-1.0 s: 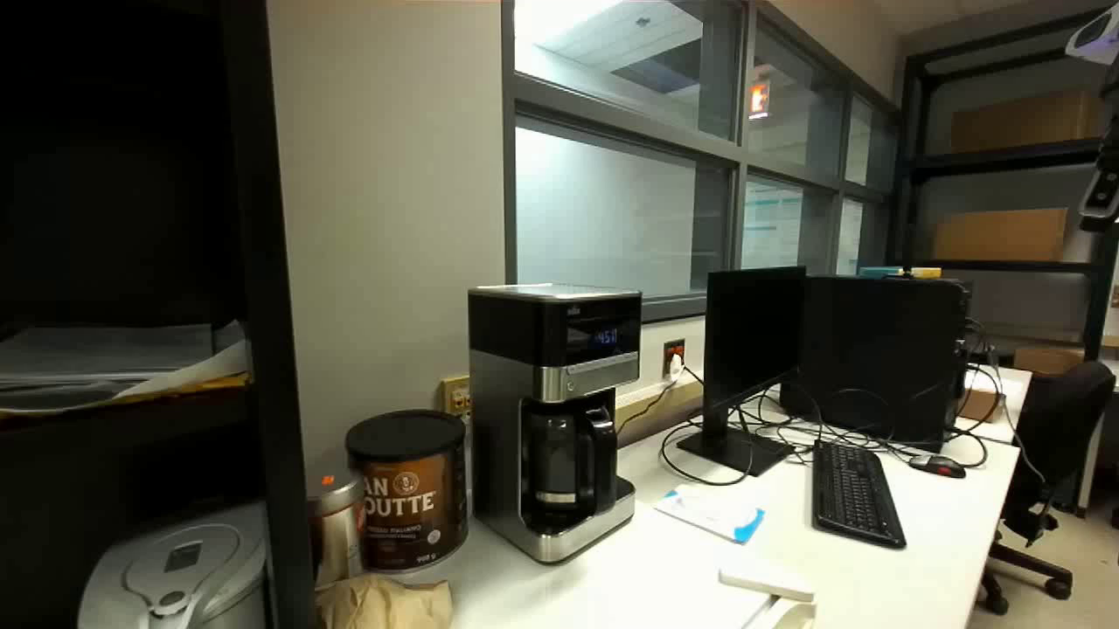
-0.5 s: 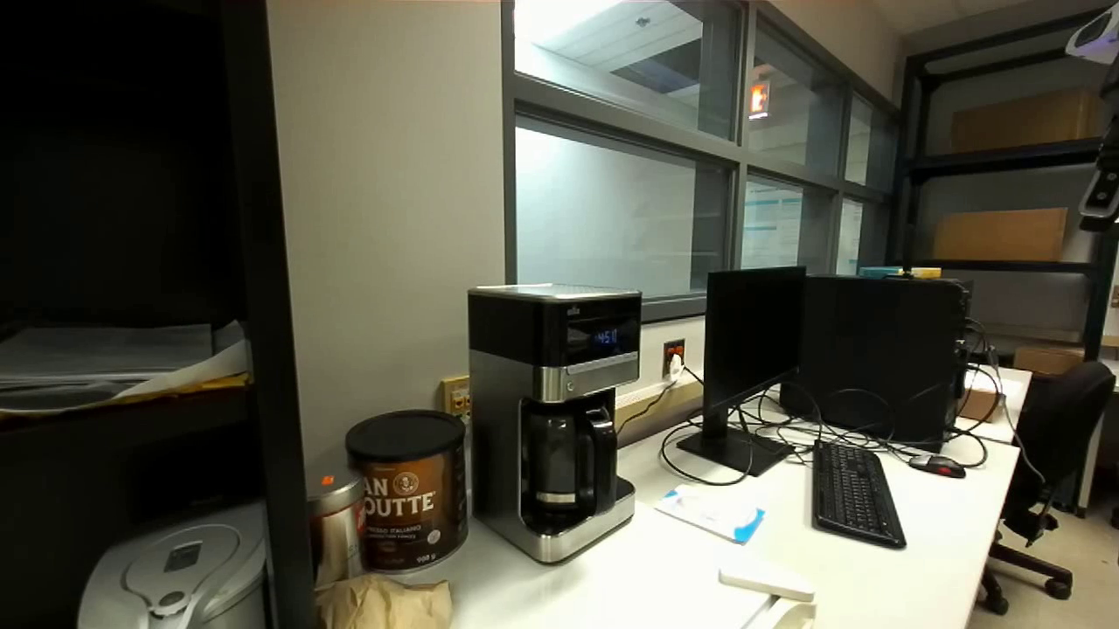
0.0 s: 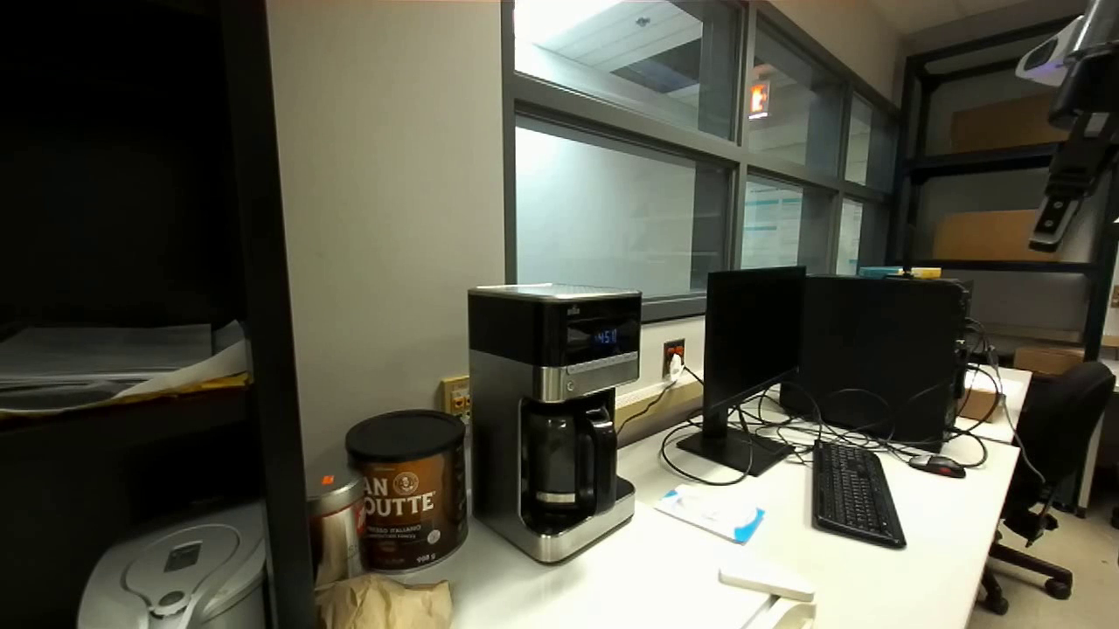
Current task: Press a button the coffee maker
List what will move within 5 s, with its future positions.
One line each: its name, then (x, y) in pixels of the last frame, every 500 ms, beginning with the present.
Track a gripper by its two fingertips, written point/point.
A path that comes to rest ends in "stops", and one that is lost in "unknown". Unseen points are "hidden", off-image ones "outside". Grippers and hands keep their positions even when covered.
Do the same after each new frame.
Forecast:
gripper: (1042, 250)/(1039, 242) (928, 295)/(924, 300) (844, 351)/(844, 362) (775, 376)/(775, 376) (719, 378)/(719, 379) (679, 388)/(679, 389) (635, 385)/(635, 386) (613, 381)/(613, 382) (606, 382)/(606, 383) (599, 385)/(599, 386) (589, 386)/(589, 387)

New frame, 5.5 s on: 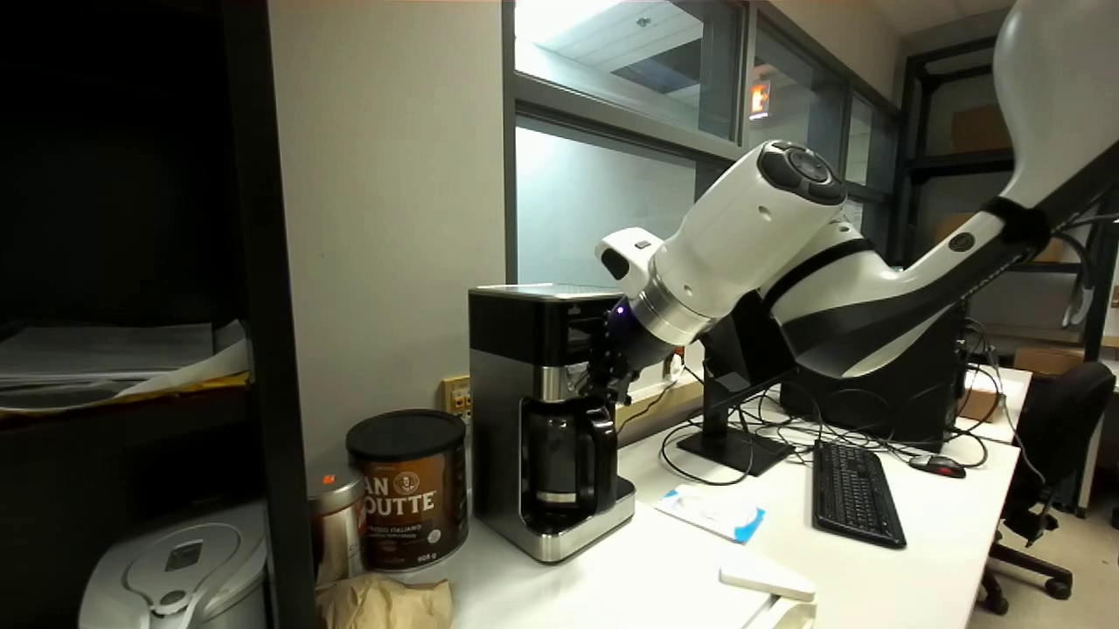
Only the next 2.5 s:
gripper: (580, 389)/(580, 389) (575, 392)/(575, 392) (573, 395)/(573, 395) (586, 389)/(586, 390) (610, 390)/(610, 391) unknown

